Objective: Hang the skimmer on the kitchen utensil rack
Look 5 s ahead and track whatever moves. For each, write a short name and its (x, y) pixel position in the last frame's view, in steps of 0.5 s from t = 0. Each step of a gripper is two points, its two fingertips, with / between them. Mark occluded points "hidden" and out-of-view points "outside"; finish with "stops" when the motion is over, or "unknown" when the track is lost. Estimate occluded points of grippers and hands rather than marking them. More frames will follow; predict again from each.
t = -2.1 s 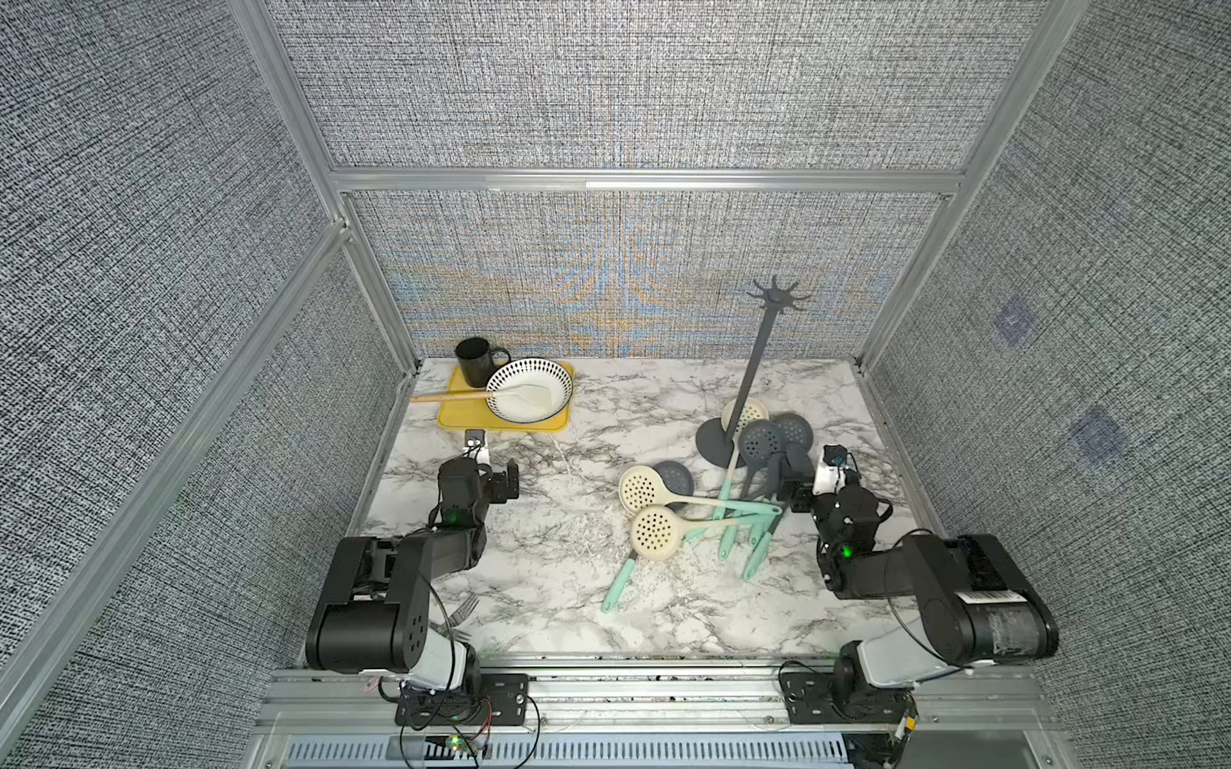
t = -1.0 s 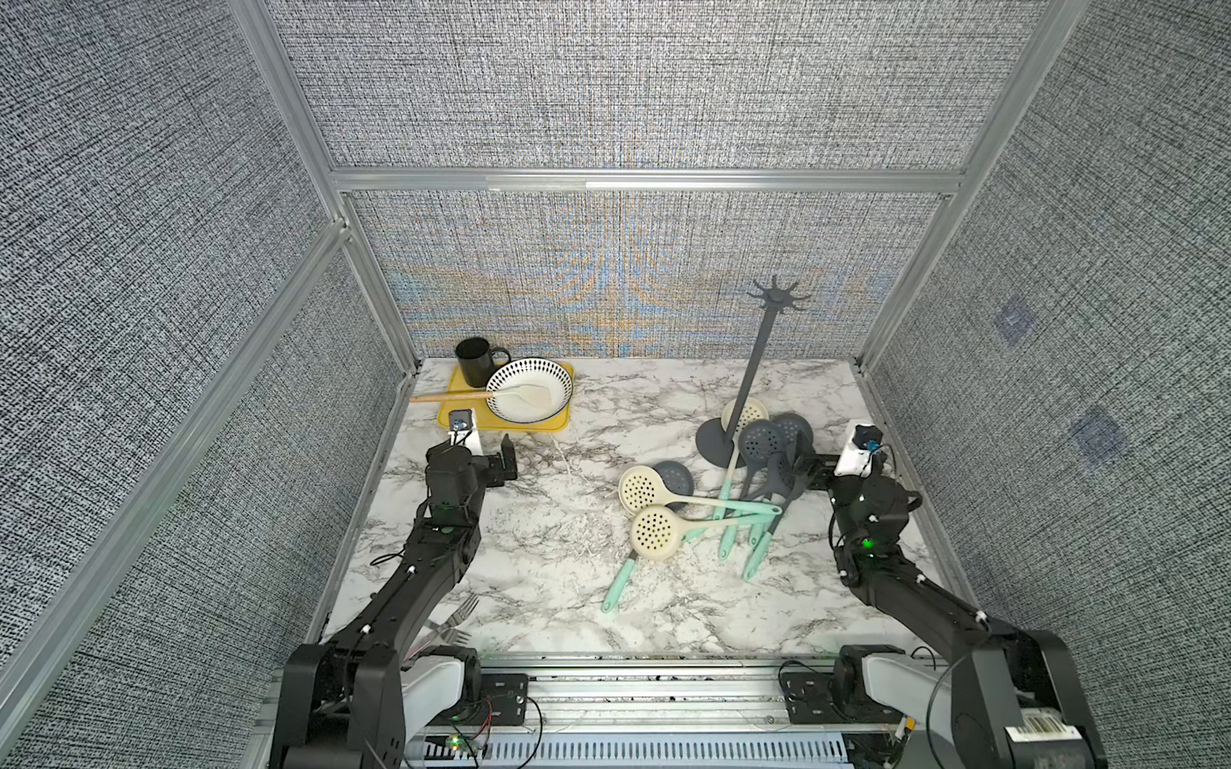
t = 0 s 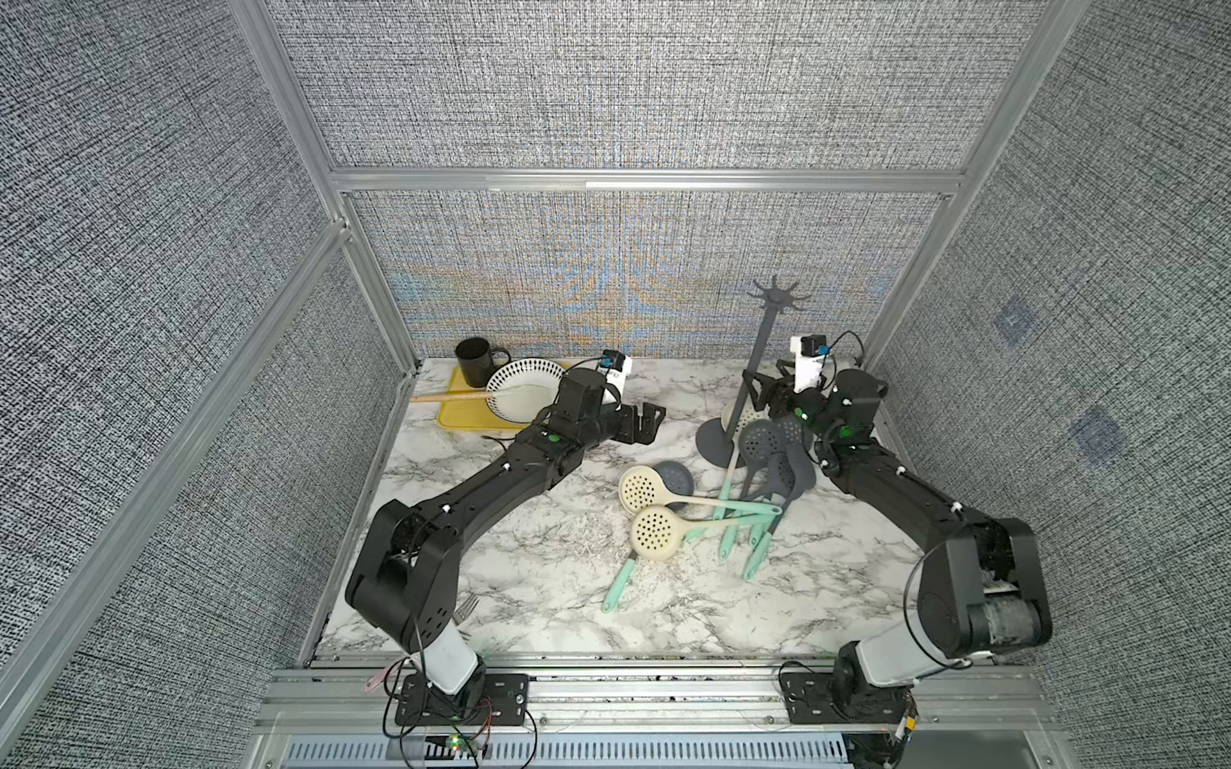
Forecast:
dark gray utensil rack: (746, 377) (746, 377) (734, 363) (722, 345) (719, 340) (716, 336) (616, 383) (598, 417) (620, 425) stops
cream slotted utensil with mint handle: (731, 465) (731, 465) (726, 456) (702, 439) (707, 438) (714, 438) (712, 442) stops
robot's left gripper: (621, 402)/(663, 411) (638, 405)/(677, 416) (656, 388)/(690, 400) (645, 374)/(682, 384) (621, 381)/(661, 387) (583, 384)/(627, 384) (493, 460)/(537, 446) (520, 489)/(558, 476) (559, 482)/(595, 473) (551, 475)/(592, 470) (575, 507)/(619, 522)
robot's right gripper: (745, 371)/(777, 363) (738, 363)/(757, 356) (733, 347)/(739, 345) (715, 323)/(723, 323) (731, 320)/(735, 324) (720, 312)/(724, 315) (598, 363)/(606, 361) (579, 402)/(588, 398) (610, 411)/(619, 407) (585, 409)/(629, 387) (664, 471)/(707, 453)

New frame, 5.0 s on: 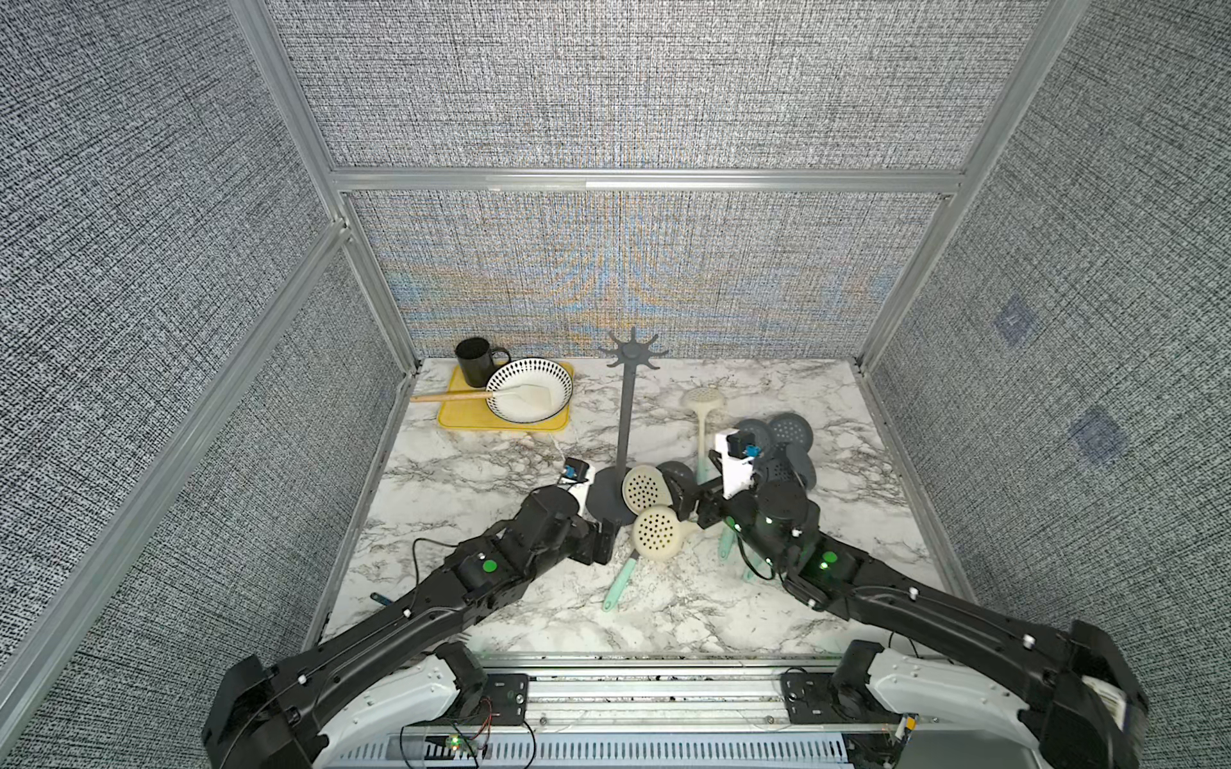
cream skimmer with mint handle: (704, 527) (704, 527) (704, 527) (705, 528) (706, 530) (708, 532) (717, 549) (733, 512) (711, 468) (706, 464) (715, 469)
robot's left gripper: (575, 507)/(619, 522) (684, 511)/(712, 543) (706, 514)/(719, 544) (706, 521)/(712, 536) (699, 519)/(704, 533) (701, 523)/(703, 530) (699, 552)/(702, 560) (729, 511)/(734, 518) (703, 481)/(708, 487) (709, 483)/(712, 491) (713, 493)/(715, 500)
robot's right gripper: (664, 471)/(707, 453) (770, 498)/(801, 515) (790, 509)/(813, 530) (791, 513)/(815, 534) (791, 514)/(816, 534) (799, 509)/(824, 530) (826, 484)/(853, 507) (855, 461)/(887, 480) (793, 458)/(800, 441) (716, 460)/(707, 430) (704, 458)/(700, 446)

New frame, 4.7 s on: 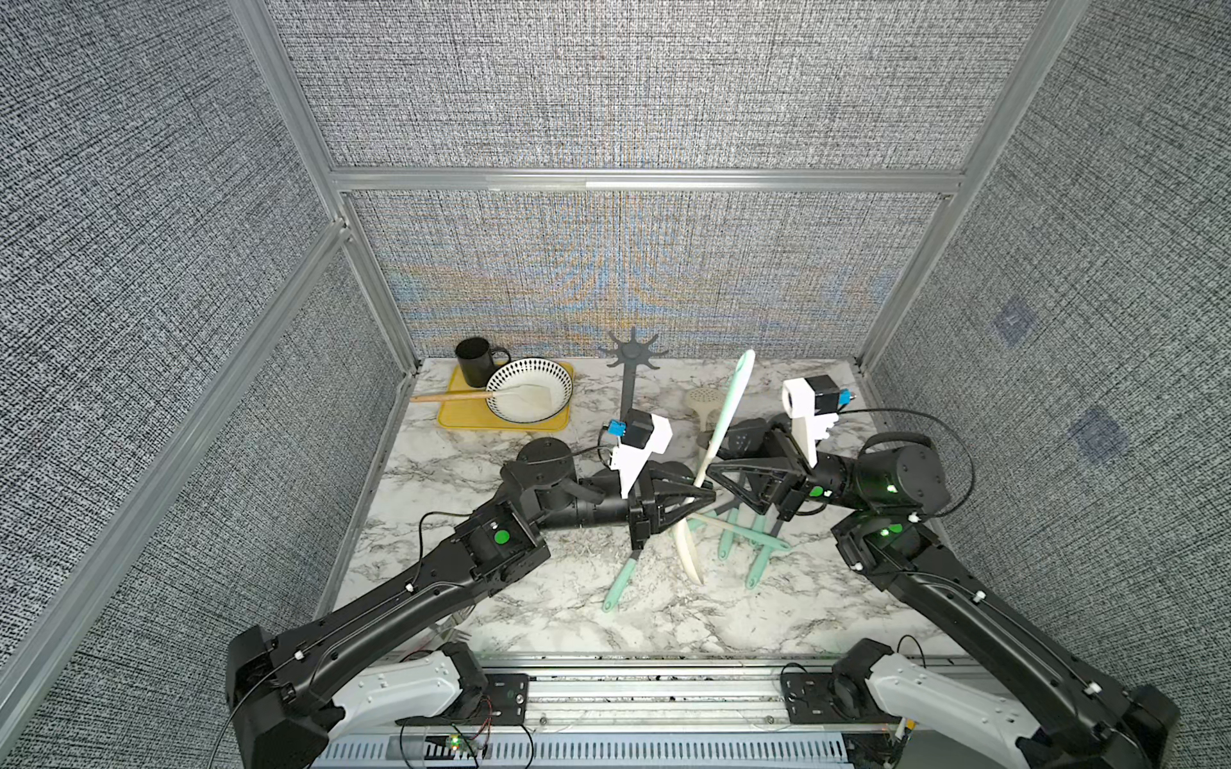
cream skimmer with mint handle: (708, 467) (719, 471) (718, 462) (712, 456) (701, 454) (695, 453) (696, 458) (692, 461) (685, 456) (670, 447) (646, 427)
robot's left gripper: (711, 487)/(714, 495) (713, 493)/(715, 501) (621, 458)/(662, 500) (568, 449)/(617, 464) (586, 427)/(631, 444) (596, 416)/(638, 434) (603, 414)/(642, 432) (605, 415)/(642, 434) (608, 417)/(644, 435) (608, 417)/(644, 435) (584, 417)/(625, 433)
robot's right gripper: (709, 465)/(700, 438) (703, 454)/(702, 450) (720, 413)/(724, 407) (692, 433)/(699, 428) (682, 424)/(687, 420) (671, 431)/(676, 426) (669, 435)/(673, 430) (667, 438)/(672, 433) (662, 432)/(667, 427) (658, 434)/(663, 429) (649, 439)/(664, 426)

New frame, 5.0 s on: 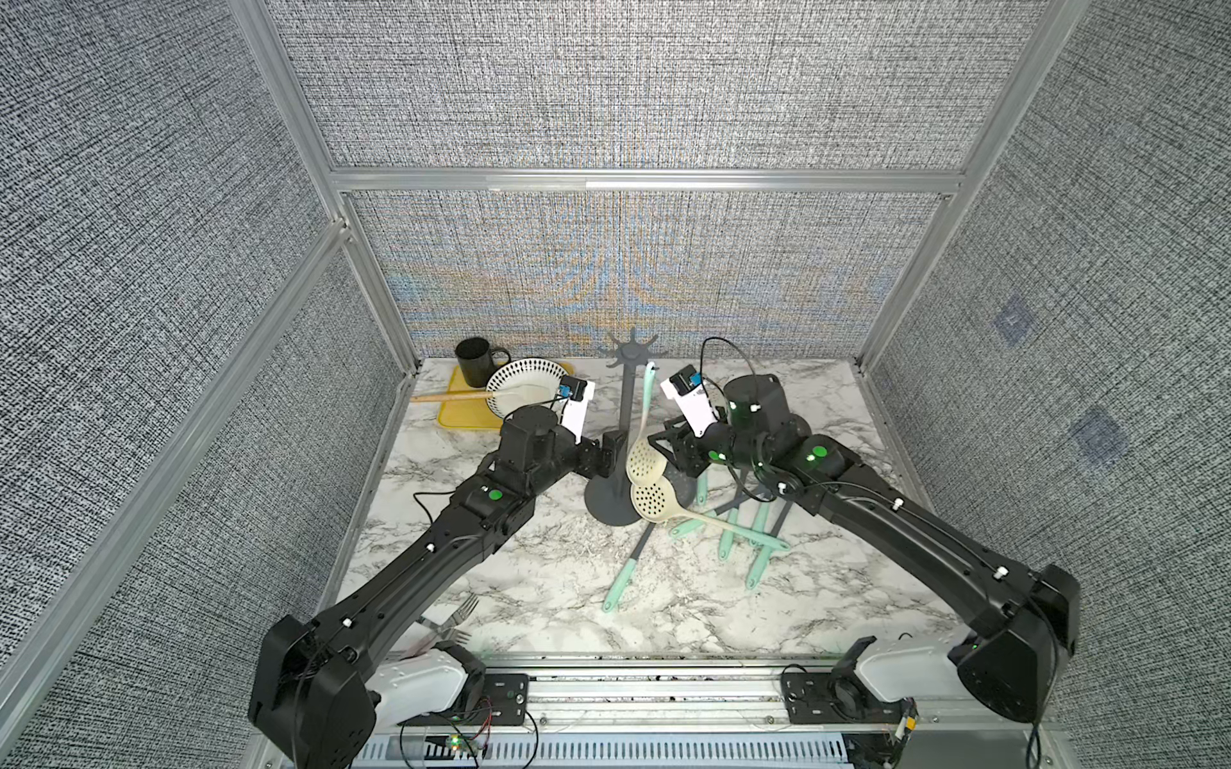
gray skimmer with mint handle: (781, 515) (781, 515) (781, 515) (781, 515) (781, 515) (781, 515) (843, 504) (890, 448) (852, 407) (782, 397) (724, 423)
robot's left gripper: (584, 417)/(625, 433) (578, 447)/(622, 468) (661, 517)/(697, 553) (729, 517)/(764, 551) (741, 523)/(776, 556) (734, 519)/(770, 549) (729, 497)/(767, 525) (729, 478)/(771, 510) (667, 450)/(716, 476) (623, 447)/(670, 466) (547, 412)/(599, 427)
robot's right gripper: (649, 439)/(664, 426) (691, 460)/(710, 447) (785, 495)/(808, 505) (790, 512)/(809, 524) (776, 514)/(789, 522) (780, 512)/(784, 515) (839, 502)/(844, 505) (874, 450)/(880, 453) (826, 410)/(830, 410) (752, 411)/(756, 408) (719, 425)/(723, 420)

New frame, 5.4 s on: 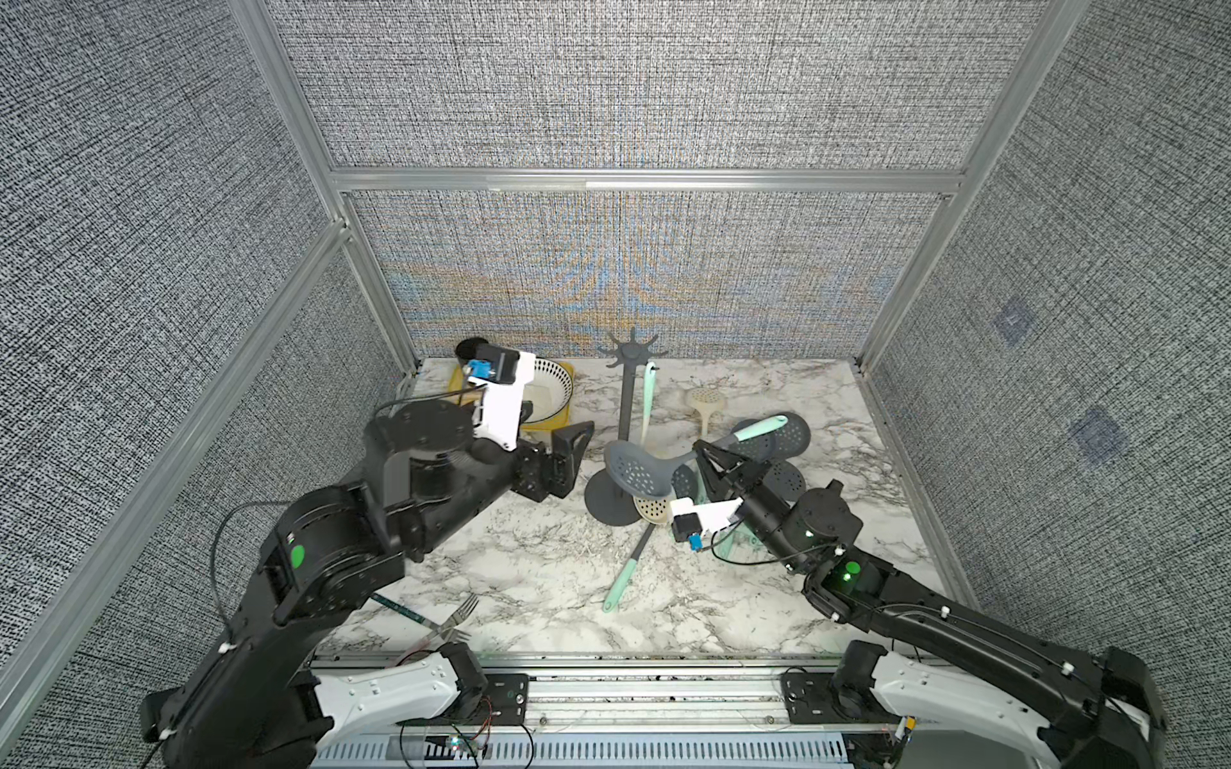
gray skimmer with mint handle: (690, 456) (690, 465) (689, 468) (685, 472) (680, 469) (672, 453) (664, 437) (678, 447) (683, 449) stops
robot's left gripper: (532, 406)/(590, 426) (629, 432)/(668, 463) (660, 455)/(686, 483) (675, 473)/(686, 485) (678, 480)/(682, 486) (629, 446)/(635, 452) (639, 435)/(647, 441) (664, 442)/(669, 446) (669, 452)/(674, 456) (681, 459)/(685, 463) (684, 461)/(688, 465)
robot's right gripper: (697, 445)/(698, 442) (693, 453)/(693, 451) (690, 457)/(690, 455) (690, 457)/(690, 455) (690, 463)/(691, 452) (707, 470)/(742, 433) (668, 453)/(701, 427) (695, 424)/(710, 411) (695, 448)/(715, 419) (685, 436)/(697, 420) (687, 429)/(695, 419)

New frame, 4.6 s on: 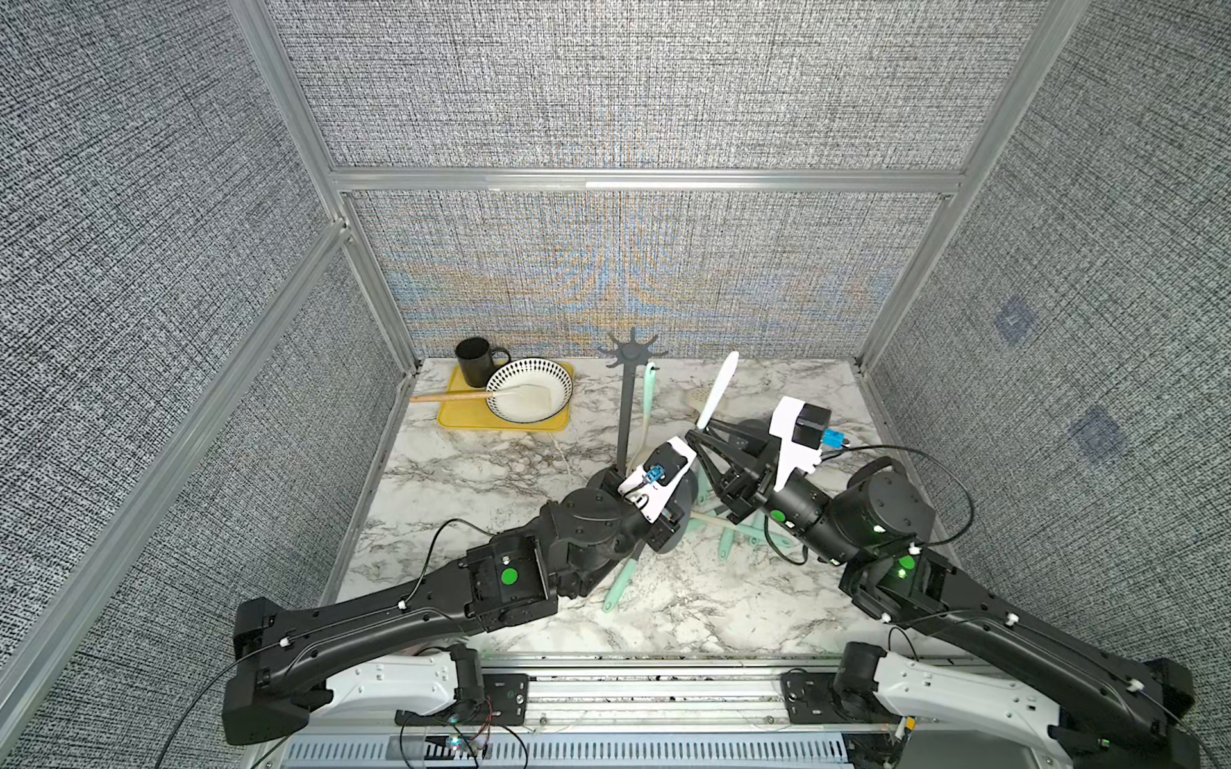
gray skimmer with mint handle: (689, 454) (690, 454) (700, 450) (710, 458) (719, 466) (727, 471) stops
robot's left gripper: (681, 460)/(686, 464) (684, 461)/(688, 465) (660, 442)/(707, 482) (572, 448)/(628, 479) (577, 417)/(617, 443) (598, 387)/(625, 413) (623, 391)/(635, 412) (634, 400)/(638, 409) (629, 404)/(634, 410) (617, 396)/(626, 401) (592, 393)/(635, 407)
robot's right gripper: (688, 433)/(697, 421) (687, 427)/(694, 420) (696, 424)/(702, 418) (739, 436)/(746, 431) (711, 449)/(717, 443) (703, 440)/(708, 434) (705, 434)/(710, 429) (706, 435)/(711, 429) (714, 436)/(719, 431) stops

